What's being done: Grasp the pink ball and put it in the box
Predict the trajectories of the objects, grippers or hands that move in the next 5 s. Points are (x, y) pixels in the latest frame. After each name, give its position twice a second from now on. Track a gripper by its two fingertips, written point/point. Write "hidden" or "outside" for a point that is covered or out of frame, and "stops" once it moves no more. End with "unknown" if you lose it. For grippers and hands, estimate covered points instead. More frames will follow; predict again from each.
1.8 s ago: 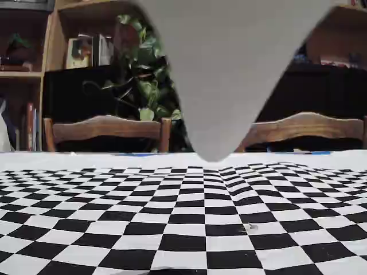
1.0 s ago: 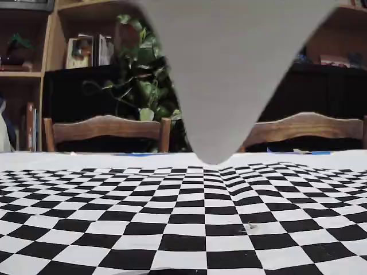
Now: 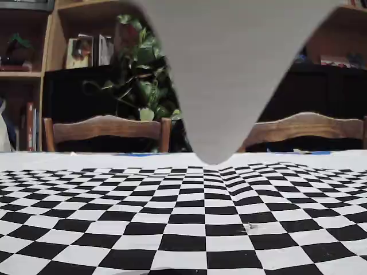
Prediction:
white robot gripper: (213, 163)/(211, 151) (213, 163)/(211, 151) (213, 163)/(211, 151) (213, 163)/(211, 151) (213, 163)/(211, 151) (212, 146)/(210, 134) (211, 124)/(208, 113) (206, 17)/(201, 5) outside outside outside

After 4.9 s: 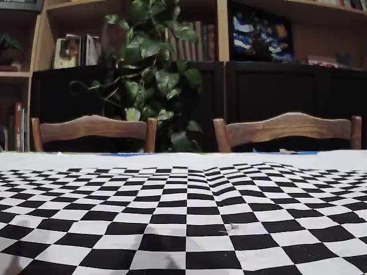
pink ball: hidden hidden hidden (94, 168) (150, 167) (162, 167) (163, 167) (164, 167) (165, 167) (167, 166) (169, 166)
white robot gripper: outside outside outside outside outside outside outside outside (222, 20)/(105, 20) (220, 42)/(112, 41) (218, 63)/(118, 62)

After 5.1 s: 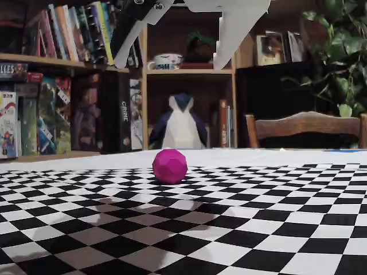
white robot gripper: (217, 68)/(119, 66) (216, 86)/(124, 84) (215, 104)/(128, 102) (214, 120)/(132, 119) (213, 130)/(134, 129) (213, 140)/(137, 139) (212, 146)/(139, 145) (211, 147)/(140, 147) (211, 150)/(141, 150) (211, 157)/(142, 156) (211, 161)/(143, 160)

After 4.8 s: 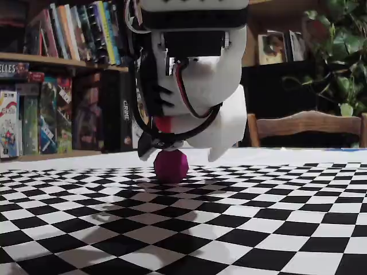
pink ball: (171, 166) (173, 166) (175, 166) (177, 166) (178, 166) (179, 166) (179, 166) (179, 166) (184, 165) (192, 165) (193, 165)
white robot gripper: (211, 160)/(143, 159) (211, 162)/(143, 161) (211, 164)/(144, 163) (211, 165)/(144, 164) (211, 167)/(145, 165) (211, 169)/(145, 167) (211, 172)/(145, 170) (211, 175)/(145, 174) (211, 176)/(154, 176) (212, 176)/(170, 178) (212, 176)/(173, 178)

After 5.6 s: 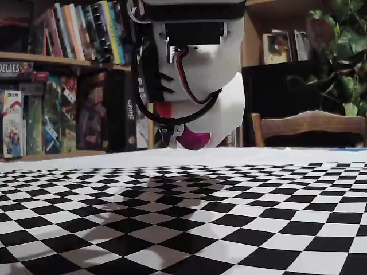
pink ball: (193, 132) (193, 104) (193, 76) (192, 44) (192, 13) (192, 3) (191, 0) (191, 0) (191, 0) (191, 7) (192, 23)
white robot gripper: (212, 147)/(172, 148) (212, 120)/(171, 122) (213, 93)/(169, 95) (214, 64)/(167, 66) (216, 35)/(165, 37) (217, 25)/(163, 27) (219, 22)/(162, 24) (220, 23)/(160, 25) (221, 24)/(158, 26) (221, 32)/(158, 34) (220, 50)/(161, 52)

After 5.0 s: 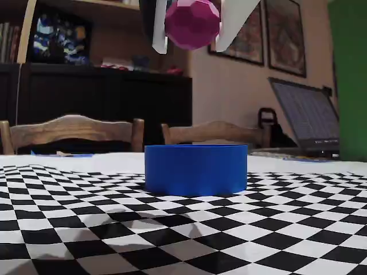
pink ball: (192, 23) (192, 39) (193, 54) (193, 69) (193, 85) (193, 101) (193, 110) (193, 114) (193, 119) hidden hidden
white robot gripper: (220, 50)/(161, 52) (218, 63)/(163, 65) (217, 76)/(165, 78) (215, 89)/(167, 91) (214, 103)/(169, 105) (213, 117)/(170, 118) (213, 125)/(171, 126) (213, 129)/(172, 130) (213, 133)/(172, 134) (212, 133)/(160, 131) (212, 134)/(148, 128)

